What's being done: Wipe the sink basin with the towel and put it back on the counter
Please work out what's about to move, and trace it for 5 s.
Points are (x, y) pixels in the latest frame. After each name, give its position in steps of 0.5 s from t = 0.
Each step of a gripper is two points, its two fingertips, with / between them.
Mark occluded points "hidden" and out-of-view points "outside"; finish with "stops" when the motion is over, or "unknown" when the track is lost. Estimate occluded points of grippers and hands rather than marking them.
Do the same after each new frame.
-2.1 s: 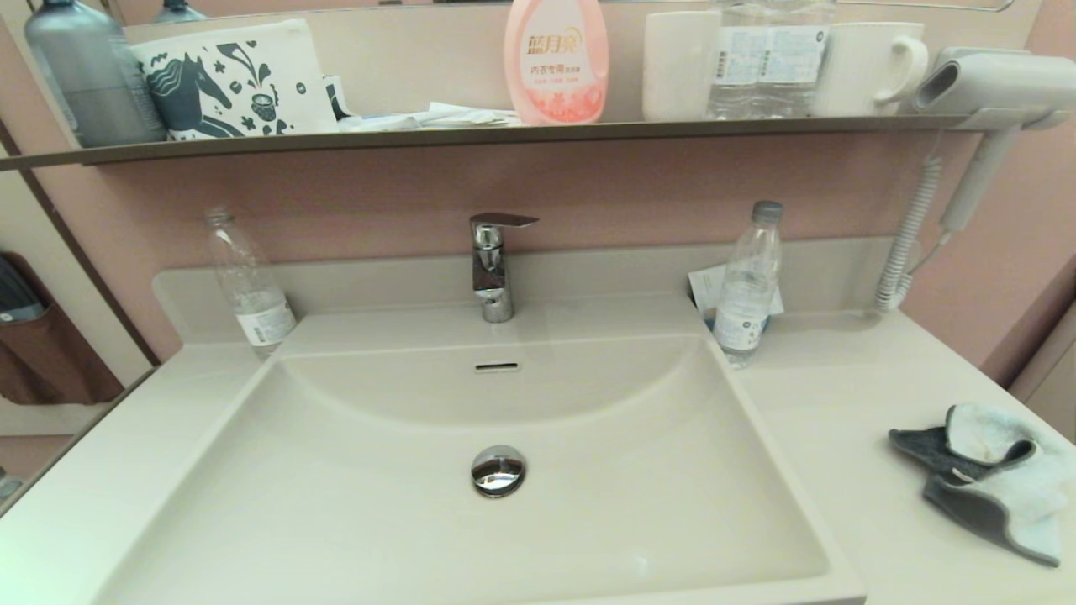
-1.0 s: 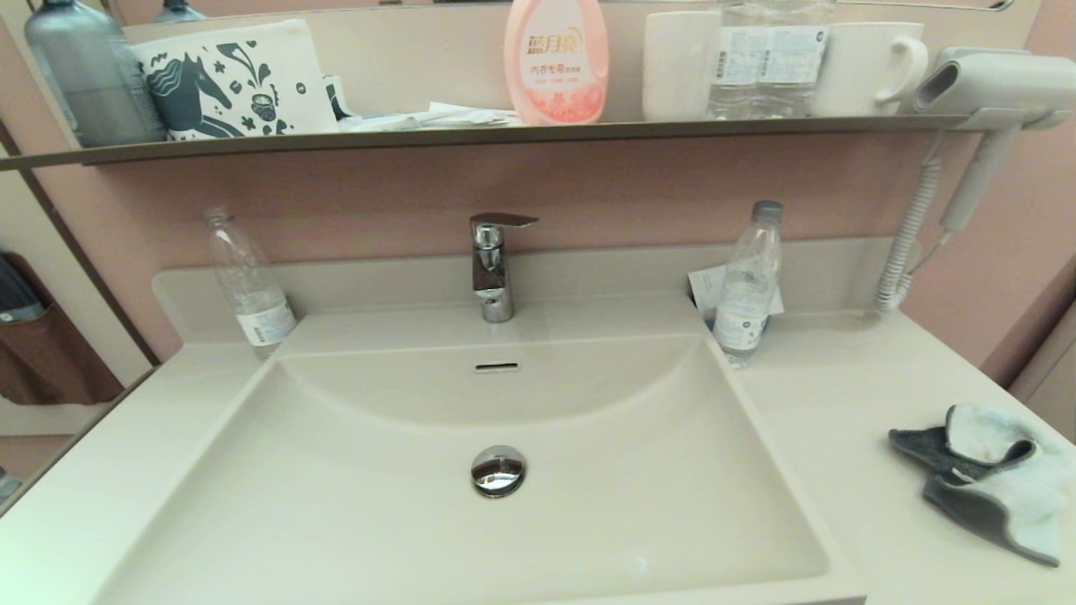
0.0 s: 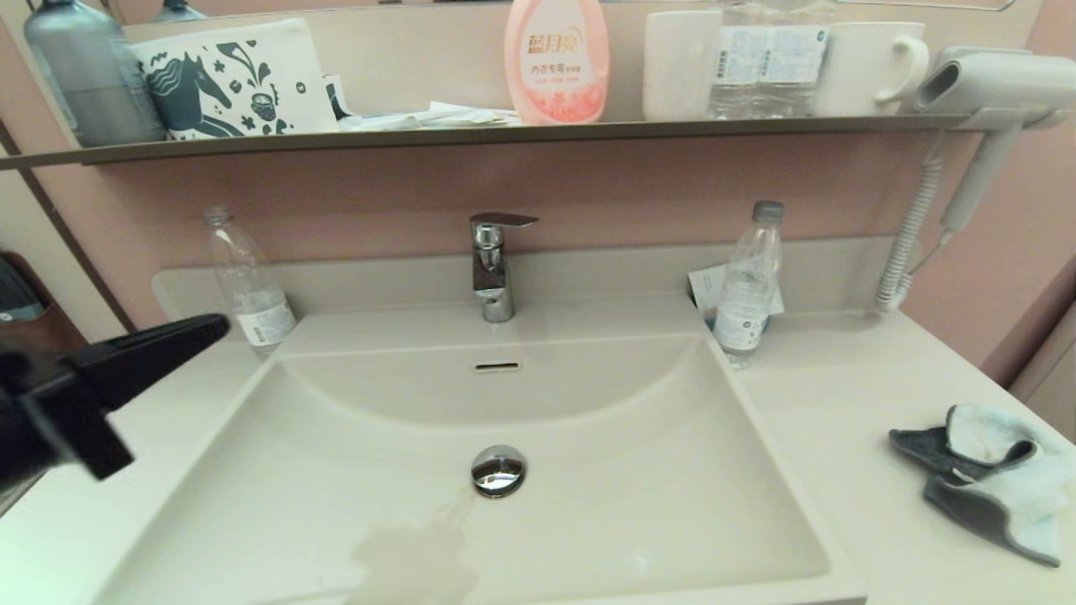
robot's left gripper: (236, 328)/(238, 329) (450, 261)/(451, 261) (522, 233)/(524, 234) (549, 241)/(550, 242) (540, 217)/(541, 218) (543, 218)/(544, 218) (535, 214)/(536, 214) (518, 207)/(519, 207) (513, 201)/(514, 202) (509, 194)/(511, 194) (504, 197)/(506, 197)

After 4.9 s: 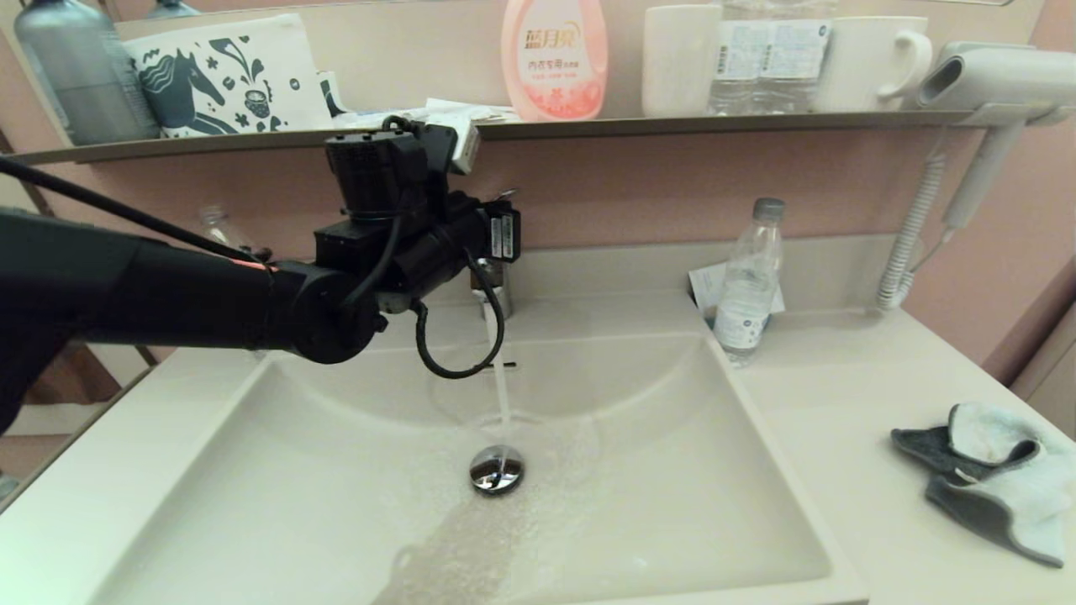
robot's left gripper: (505, 199)/(506, 199) (495, 192)/(497, 192) (510, 170)/(511, 170) (533, 206)/(534, 206) (535, 211)/(537, 211) (415, 199)/(417, 199) (117, 275)/(120, 275) outside outside outside outside

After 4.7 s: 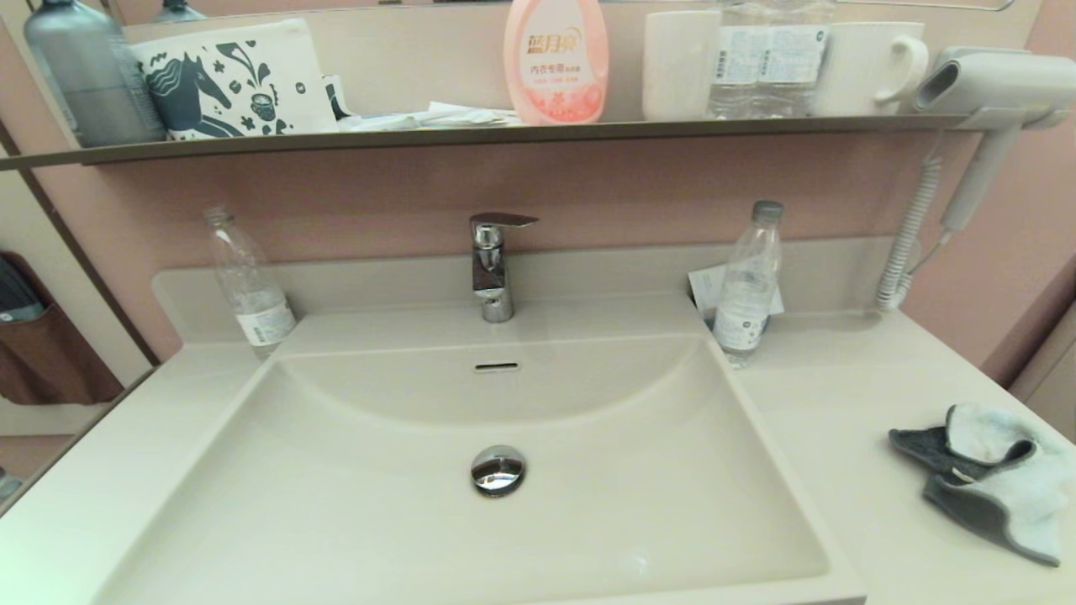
grey and dark towel: (992, 477) (992, 477) (992, 477) (992, 477) (992, 477) (992, 477) (992, 477) (992, 477) (998, 480) (1014, 487) (1025, 492)
robot's right gripper: outside outside outside outside outside outside (1048, 443)/outside (997, 441)/outside (986, 460)/(1060, 485) (1031, 487)/(1040, 490) (1061, 481)/(1070, 484)

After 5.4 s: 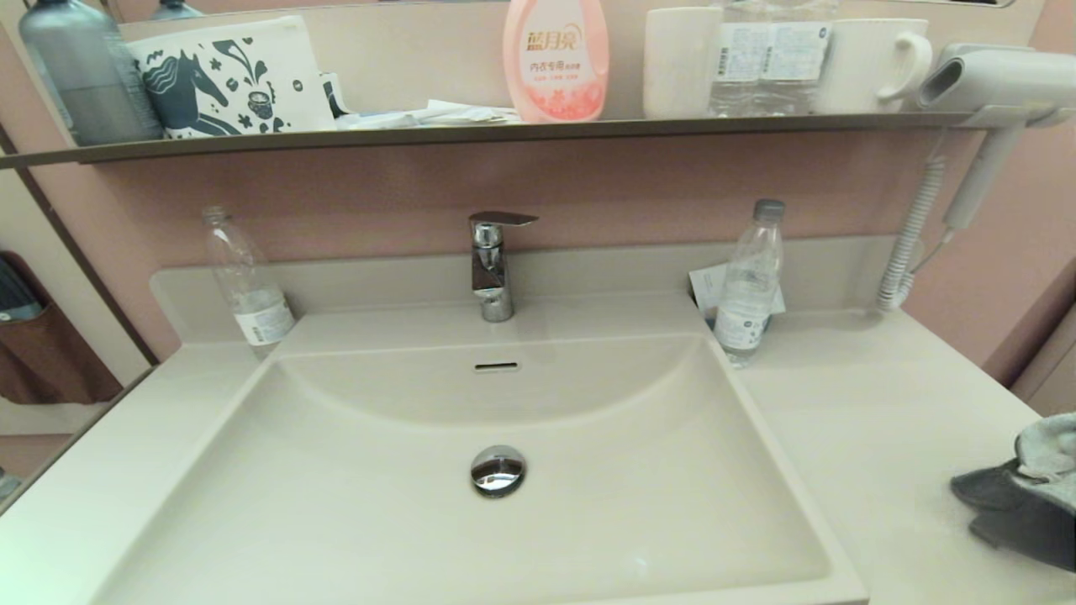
grey and dark towel: (1032, 496) (1022, 459) (950, 434) (802, 451) (741, 494) (722, 522) (699, 533) (623, 546) (547, 547) (479, 541) (432, 523)
robot's right gripper: outside (1069, 401)/outside (932, 369)/(942, 371) (769, 375)/(778, 377) (719, 439)/(728, 441) (726, 467)/(735, 468) (724, 496)/(732, 496) (639, 522)/(646, 522) (536, 527)/(543, 527) (466, 527)/(473, 526) (427, 464)/(433, 464)

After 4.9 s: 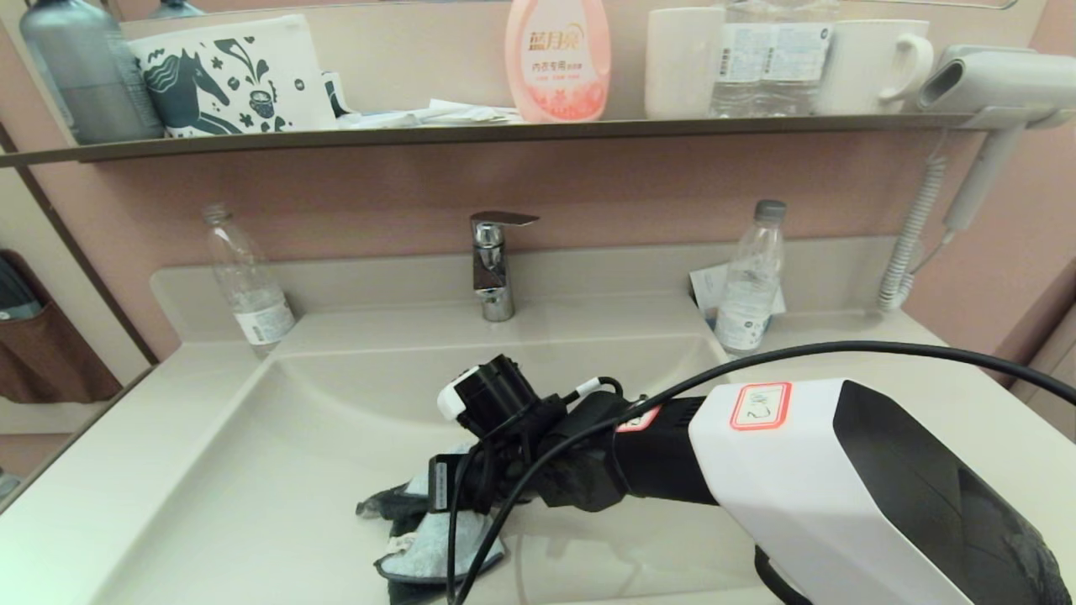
grey and dark towel: (429, 536) (443, 486) (483, 453) (563, 462) (620, 525) (573, 568) (477, 563) (445, 517) (508, 468) (572, 471) (646, 517)
robot's right gripper: (433, 486)/(440, 485) (451, 434)/(457, 433) (509, 417)/(515, 416) (591, 427)/(596, 426) (666, 498)/(672, 495) (592, 543)/(598, 539) (477, 532)/(483, 530) (467, 476)/(473, 474) (523, 417)/(528, 416) (597, 451)/(602, 450) (668, 497)/(675, 495)

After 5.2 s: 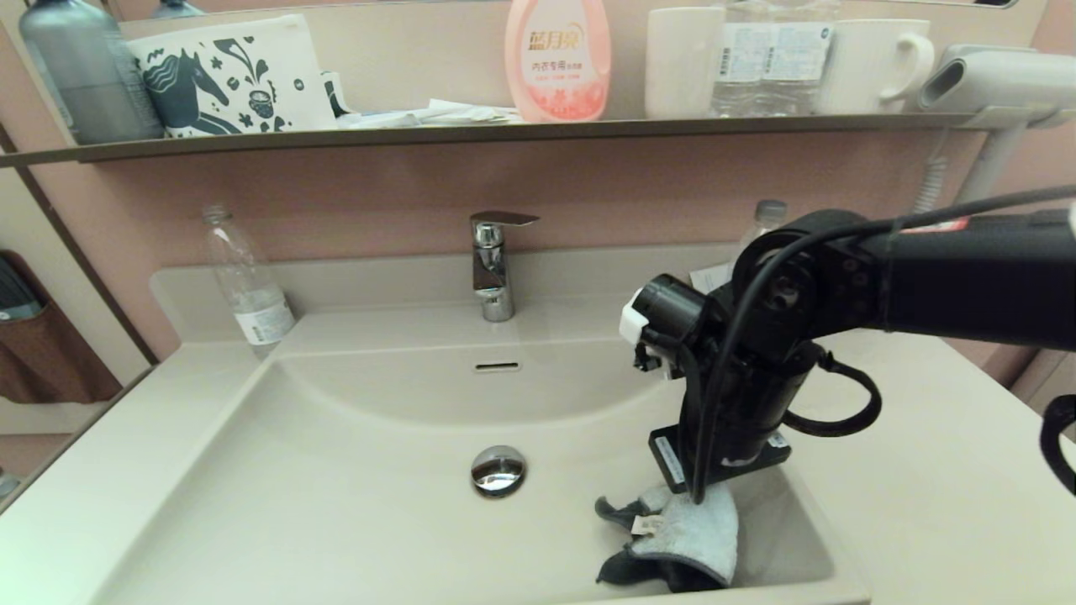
grey and dark towel: (676, 536) (696, 429) (626, 422) (550, 422) (574, 410) (623, 395) (666, 411) (702, 474) (716, 530) (676, 563) (656, 565)
robot's right gripper: (678, 483)/(685, 481) (688, 383)/(695, 383) (641, 328)/(648, 329) (539, 369)/(545, 368) (526, 356)/(532, 354) (598, 351)/(603, 350) (694, 342)/(700, 342) (725, 394)/(731, 392) (740, 480)/(747, 476) (687, 529)/(693, 524) (667, 551)/(673, 546)

